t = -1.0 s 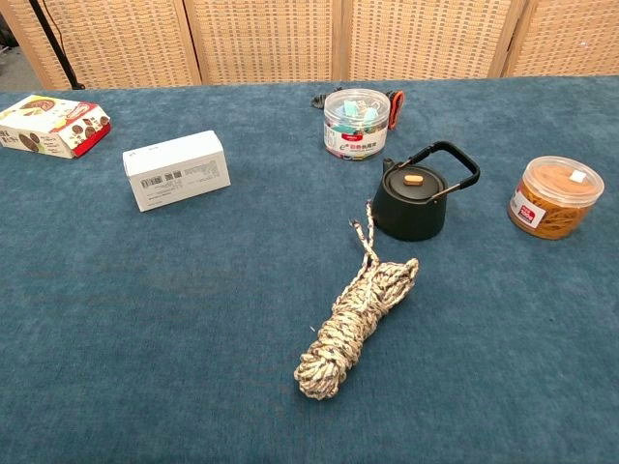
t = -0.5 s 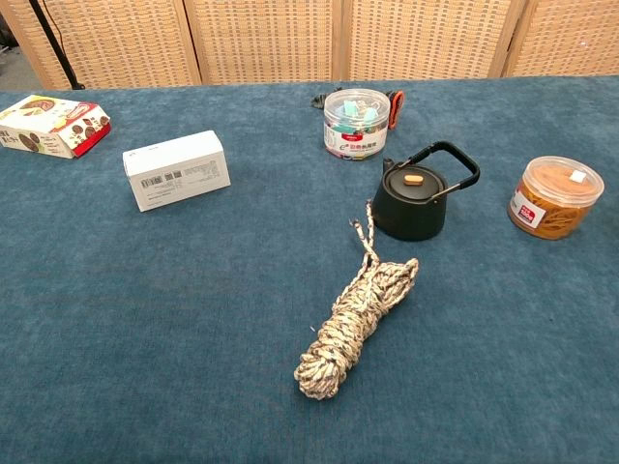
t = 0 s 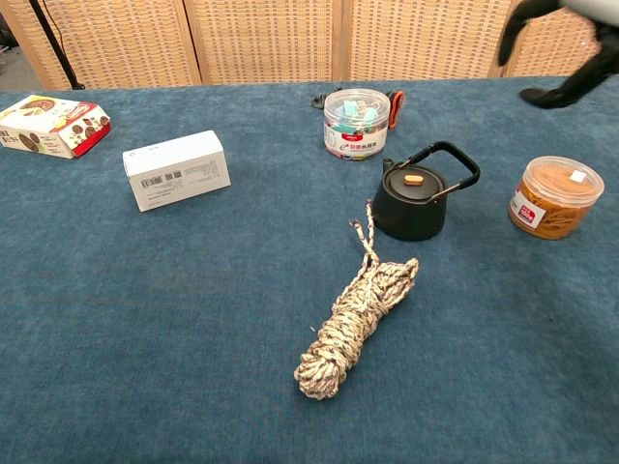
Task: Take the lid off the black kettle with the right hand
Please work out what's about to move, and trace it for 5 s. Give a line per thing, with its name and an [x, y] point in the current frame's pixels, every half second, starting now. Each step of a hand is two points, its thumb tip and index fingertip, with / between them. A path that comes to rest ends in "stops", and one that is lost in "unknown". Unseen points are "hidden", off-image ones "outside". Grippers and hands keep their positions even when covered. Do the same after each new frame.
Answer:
black kettle lid with orange knob: [414, 184] [414, 184] [414, 184] [414, 184] [414, 184] [414, 184] [409, 177] [432, 161] [490, 191] [518, 238] [517, 263]
five-fingered robot hand: [523, 95]/[502, 63] [428, 146]/[413, 120] [422, 176]/[410, 153] [415, 191]/[408, 170] [412, 193]/[407, 174] [411, 190]/[407, 173] [406, 181]/[402, 165] [430, 167]/[424, 149] [495, 201]/[481, 180] [528, 249]/[509, 228] [528, 257]/[506, 234]

